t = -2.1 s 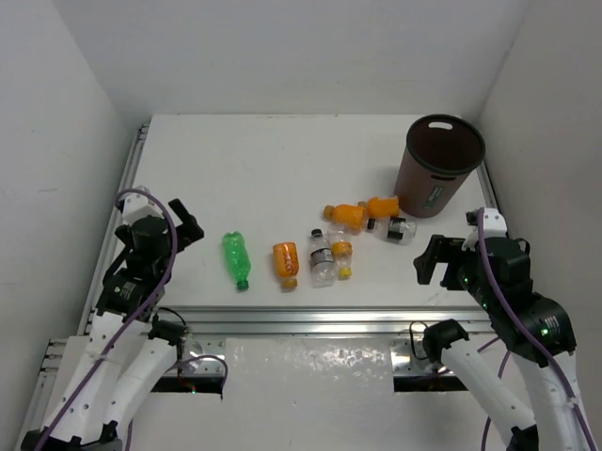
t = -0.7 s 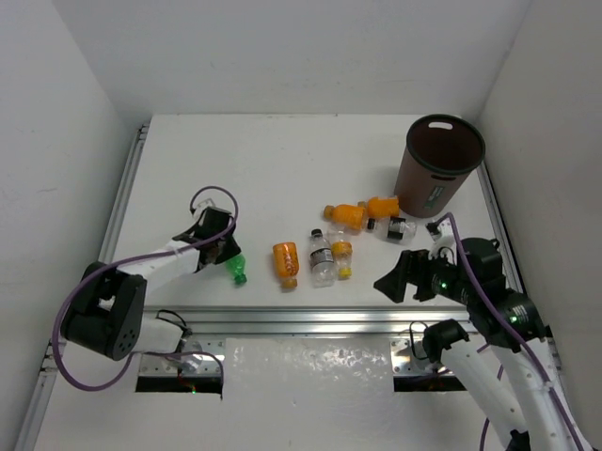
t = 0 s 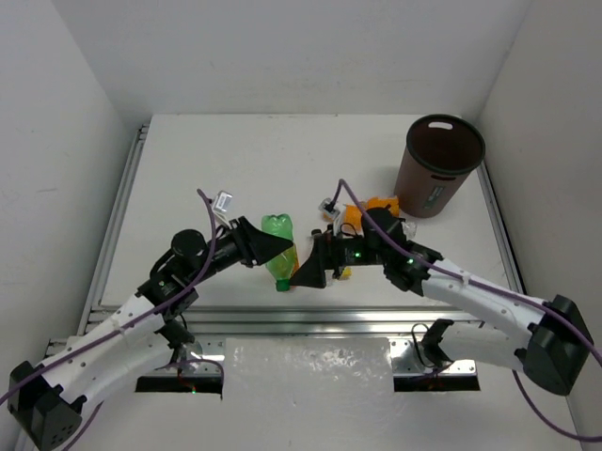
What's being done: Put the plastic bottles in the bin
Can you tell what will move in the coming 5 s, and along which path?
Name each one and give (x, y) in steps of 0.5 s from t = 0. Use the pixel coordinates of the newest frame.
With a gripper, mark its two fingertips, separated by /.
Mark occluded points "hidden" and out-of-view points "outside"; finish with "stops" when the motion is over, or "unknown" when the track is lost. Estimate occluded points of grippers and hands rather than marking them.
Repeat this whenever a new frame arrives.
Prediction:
green plastic bottle: (279, 250) (284, 252) (386, 164) (440, 141) hidden hidden hidden hidden hidden hidden hidden
orange bottle with printed label: (286, 263) (286, 263) (286, 263) (286, 263) (286, 263) (286, 263) (286, 260) (297, 249) (303, 243) (350, 204) (434, 152)
robot's left gripper: (285, 242)/(290, 242) (289, 242)/(295, 243) (209, 192)/(232, 177) (236, 239)/(268, 233) (254, 250)/(286, 244) (266, 260)/(296, 255) (276, 250)/(291, 247) (296, 236)/(308, 236) (293, 237)/(306, 239) (231, 207)/(262, 193) (227, 233)/(263, 227)
robot's right gripper: (290, 281)/(301, 269) (275, 266)/(282, 258) (360, 180)/(378, 181) (435, 133)/(455, 138) (430, 122)/(467, 133) (376, 227)/(407, 229) (343, 276)/(361, 270) (298, 288)/(311, 274) (284, 266)/(289, 261) (344, 194)/(361, 193) (437, 148)/(457, 156)

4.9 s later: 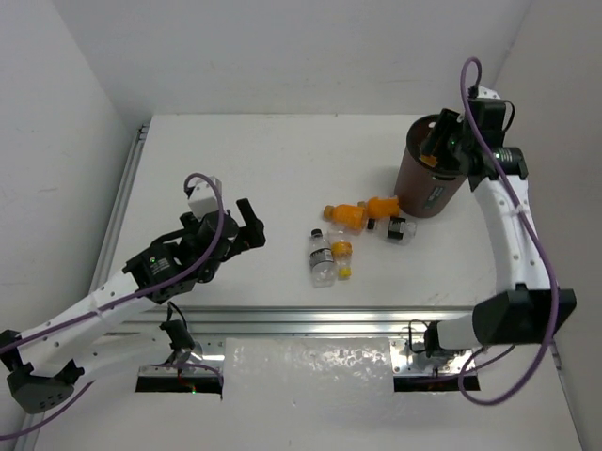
tall clear bottle with black cap: (322, 258) (322, 258) (322, 259) (322, 260) (311, 260) (305, 254) (314, 237) (399, 163) hidden (437, 162) (433, 161)
clear bottle with yellow cap: (341, 252) (341, 252) (343, 252) (348, 252) (341, 254) (332, 258) (332, 258) (335, 256) (330, 258) stops
robot's left gripper: (225, 231)/(260, 223) (254, 242)/(288, 240) (290, 243)/(321, 236) (309, 255)/(333, 249) (290, 259)/(305, 254) (304, 250)/(315, 248) (300, 248)/(320, 243) (260, 237)/(286, 221) (259, 264)/(287, 252) (270, 264)/(299, 251) (314, 249)/(343, 232)
robot's right gripper: (426, 145)/(446, 153) (433, 127)/(466, 142) (387, 224)/(420, 229) (387, 244)/(419, 249) (356, 262)/(378, 262) (308, 281)/(321, 275) (301, 268)/(309, 263) (368, 192)/(388, 194) (435, 144)/(457, 150) (425, 137)/(463, 147) (395, 221)/(427, 226)

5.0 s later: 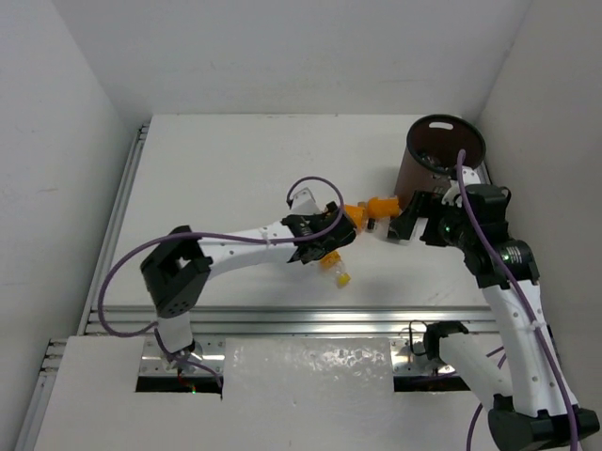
clear bottle with yellow cap: (330, 258) (321, 261) (306, 263) (309, 249) (341, 212) (426, 133) (447, 159) (447, 163) (447, 163) (447, 163) hidden
orange juice bottle: (346, 216) (346, 216) (346, 216) (346, 216) (346, 216) (346, 216) (346, 216) (346, 216) (346, 216) (337, 223) (366, 124)
robot's left gripper: (316, 248)/(344, 232) (317, 255)/(326, 251) (303, 250)/(316, 246) (317, 242)/(326, 241) (294, 230)/(317, 222) (232, 233)/(263, 220) (220, 247)/(255, 242) (192, 250)/(223, 238) (200, 252)/(232, 242) stops
robot's right gripper: (394, 222)/(426, 227) (387, 224)/(417, 225) (330, 274)/(343, 266) (296, 285)/(308, 278) (311, 254)/(320, 251) (404, 149)/(417, 154) (423, 133)/(457, 146) (336, 199)/(363, 179) (337, 223)/(356, 202) (336, 228)/(346, 216) (374, 128)/(393, 123)

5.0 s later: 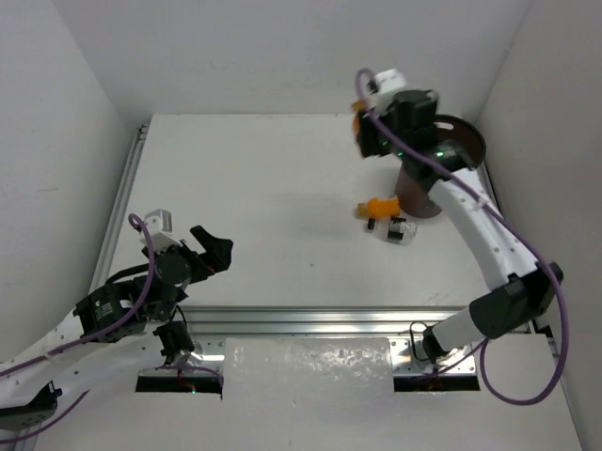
orange juice bottle: (363, 123) (431, 146) (422, 148) stops
short clear bottle with black label: (393, 229) (393, 229) (393, 229) (393, 229) (393, 230) (390, 241) (358, 273) (328, 255) (334, 236) (374, 194) (455, 150)
orange juice bottle: (380, 208) (380, 208) (380, 208) (380, 208) hidden hidden (380, 210) (379, 220) (376, 230) (373, 237) (373, 237)
robot's left gripper: (201, 252)/(232, 242) (209, 252)/(242, 244) (287, 247)/(319, 239) (377, 224)/(401, 205) (380, 228)/(402, 209) (381, 233)/(400, 218) (350, 265)/(362, 260) (322, 232)/(332, 231) (326, 228)/(338, 229) (247, 204)/(274, 185) (221, 247)/(253, 235)
robot's right gripper: (362, 138)/(380, 132) (428, 133)/(465, 136) (422, 180)/(461, 188) (421, 220)/(457, 228) (444, 235)/(482, 244) (440, 237)/(477, 245) (423, 243)/(458, 246) (345, 256)/(357, 254) (321, 261)/(323, 260) (367, 191)/(377, 192) (450, 142)/(463, 147)

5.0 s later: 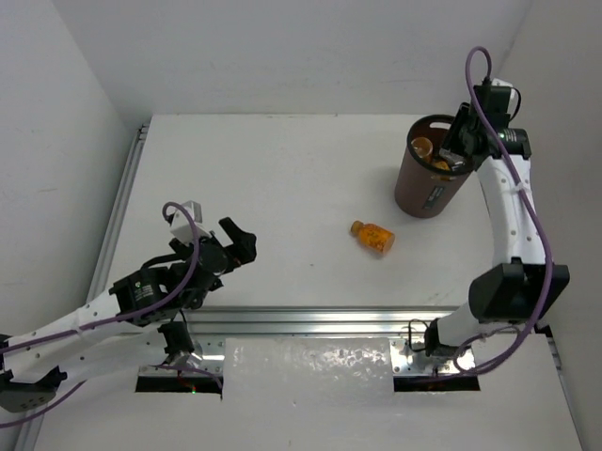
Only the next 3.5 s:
short clear bottle with black label: (455, 150) (446, 138) (446, 135) (446, 135) (446, 135) hidden (442, 133) (442, 133)
orange juice bottle: (373, 237) (374, 235) (377, 232) (375, 224) (388, 186) (436, 153) stops
robot's left gripper: (221, 247)/(253, 235) (204, 249)/(239, 239) (197, 249)/(232, 239) (195, 249)/(230, 239) (198, 250)/(233, 240) (201, 250)/(236, 241) (194, 221)/(231, 210) (149, 193)/(191, 180)
robot's right gripper: (450, 142)/(463, 147) (423, 127)/(461, 133) (363, 220)/(391, 207) (368, 243)/(380, 236) (382, 155)/(402, 152) (420, 148)/(455, 151) (429, 171)/(469, 177) (434, 243)/(474, 245)

